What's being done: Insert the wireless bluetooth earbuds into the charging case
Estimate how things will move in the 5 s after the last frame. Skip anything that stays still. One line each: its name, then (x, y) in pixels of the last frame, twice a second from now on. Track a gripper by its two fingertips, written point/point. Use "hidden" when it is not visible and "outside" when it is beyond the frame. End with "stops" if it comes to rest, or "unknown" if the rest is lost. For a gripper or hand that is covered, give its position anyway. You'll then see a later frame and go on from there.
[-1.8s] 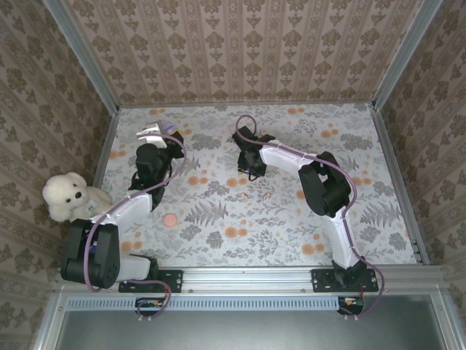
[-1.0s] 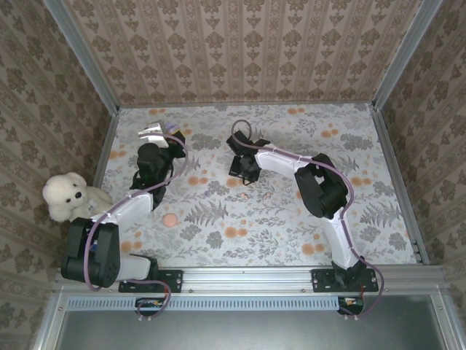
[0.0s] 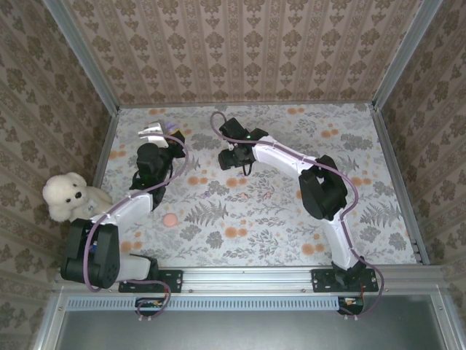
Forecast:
robot's right gripper: (226, 164)/(240, 160) (228, 167)/(243, 165) (224, 170)/(238, 168) (224, 177)/(237, 175) (226, 181)/(240, 178) (230, 181)/(244, 180) (234, 187)/(248, 187) (233, 180)/(247, 181) (232, 176)/(246, 177) (238, 177)/(250, 173) (237, 178)/(246, 175)

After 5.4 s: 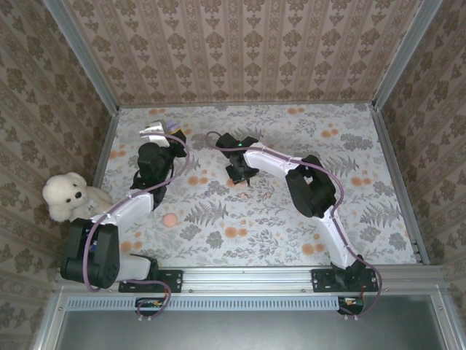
robot's right gripper: (239, 179)/(247, 175) (240, 180)/(247, 176) (241, 180)/(247, 177) (242, 179)/(245, 177) (244, 178)/(246, 177) (245, 158)/(247, 157) (250, 175)/(252, 174) (250, 181)/(256, 179) (246, 177)/(254, 175) (247, 181)/(255, 179) (248, 182)/(255, 180)

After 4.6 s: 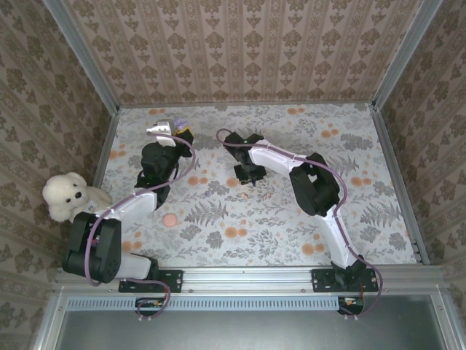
purple charging case: (180, 124) (180, 123) (180, 123) (180, 123) (181, 123) (181, 123) (182, 123) (183, 123) (187, 125) (206, 132) (225, 140)
robot's left gripper: (184, 128)/(188, 128) (183, 127)/(187, 127) (183, 127)/(187, 127) (183, 127)/(187, 127) (183, 127)/(187, 127) (184, 127)/(188, 127) (185, 127)/(189, 127) (186, 127)/(189, 127) (187, 128)/(191, 128) (200, 130)/(203, 131) (226, 142)/(229, 145)
robot's right gripper: (248, 182)/(255, 179) (248, 182)/(255, 180) (248, 182)/(255, 180) (249, 182)/(255, 180) (251, 183)/(258, 181) (251, 184)/(259, 181) (252, 184)/(257, 182) (256, 186)/(260, 185) (258, 176)/(263, 176) (258, 162)/(262, 162) (258, 145)/(262, 146)

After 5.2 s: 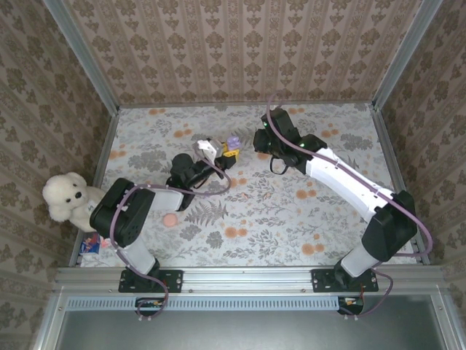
purple charging case: (233, 143) (246, 142) (253, 140) (252, 138) (251, 138) (250, 136) (250, 136) (250, 135) (251, 135) (247, 135) (226, 128)
robot's left gripper: (235, 147)/(238, 150) (254, 150)/(257, 154) (254, 142)/(257, 146) (254, 140)/(257, 143) (254, 139)/(257, 143) (254, 138)/(257, 142) (254, 138)/(257, 142) (254, 137)/(257, 141) (254, 138)/(257, 142) (254, 138)/(257, 142) (234, 129)/(237, 132)
robot's right gripper: (259, 138)/(263, 139) (260, 125)/(265, 126) (262, 126)/(266, 127) (260, 129)/(264, 131) (256, 131)/(260, 133) (256, 131)/(260, 133) (257, 131)/(261, 132) (255, 132)/(259, 133) (254, 133)/(259, 135) (254, 130)/(266, 135) (264, 134)/(278, 139)

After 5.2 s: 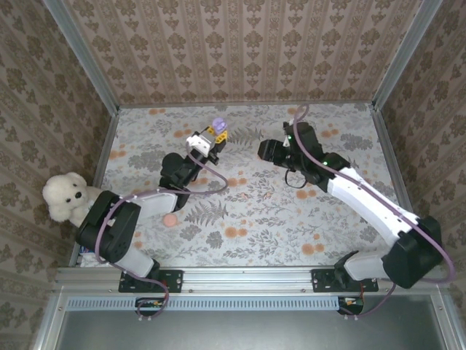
purple charging case: (219, 125) (182, 123) (158, 121) (150, 122) (148, 122) (147, 122) (148, 122) (149, 122) stops
purple earbud: (221, 126) (184, 124) (160, 121) (152, 122) (150, 122) (150, 122) (150, 122) (152, 122) stops
robot's left gripper: (221, 128)/(225, 131) (183, 125)/(187, 127) (160, 124)/(165, 124) (153, 125)/(158, 125) (151, 125)/(156, 124) (150, 125)/(155, 125) (151, 125)/(156, 125) (153, 125)/(158, 125) stops
robot's right gripper: (261, 149)/(274, 153) (218, 186)/(231, 188) (206, 192)/(219, 195) (204, 192)/(216, 194) (205, 193)/(214, 195) (209, 195)/(214, 195) (211, 196)/(216, 195) (216, 198)/(222, 196) (216, 196)/(224, 195) (216, 195)/(224, 196) (223, 198)/(232, 197)

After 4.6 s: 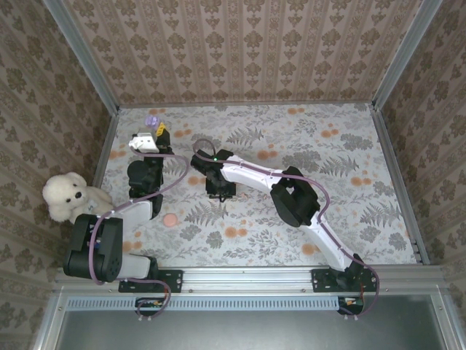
purple charging case: (152, 122) (153, 122) (153, 121) (154, 121) (154, 121) (154, 121) (154, 121) (154, 121) (161, 123) (166, 125) (167, 125)
purple earbud: (154, 122) (155, 122) (155, 121) (156, 121) (156, 121) (156, 121) (156, 121) (156, 121) (163, 123) (168, 125) (169, 125)
robot's left gripper: (156, 124)/(160, 124) (156, 124)/(161, 124) (158, 124)/(162, 124) (158, 124)/(162, 124) (158, 124)/(162, 124) (158, 124)/(162, 124) (158, 124)/(162, 124) (158, 124)/(162, 124) (163, 125)/(167, 125) (171, 128)/(175, 129) (170, 129)/(175, 129)
robot's right gripper: (218, 197)/(226, 197) (222, 197)/(232, 196) (221, 195)/(232, 197) (219, 193)/(228, 196) (220, 197)/(229, 200) (221, 198)/(229, 201) (224, 200)/(228, 201) (224, 199)/(227, 200) (227, 193)/(230, 193) (225, 182)/(228, 182) (230, 196)/(232, 196)

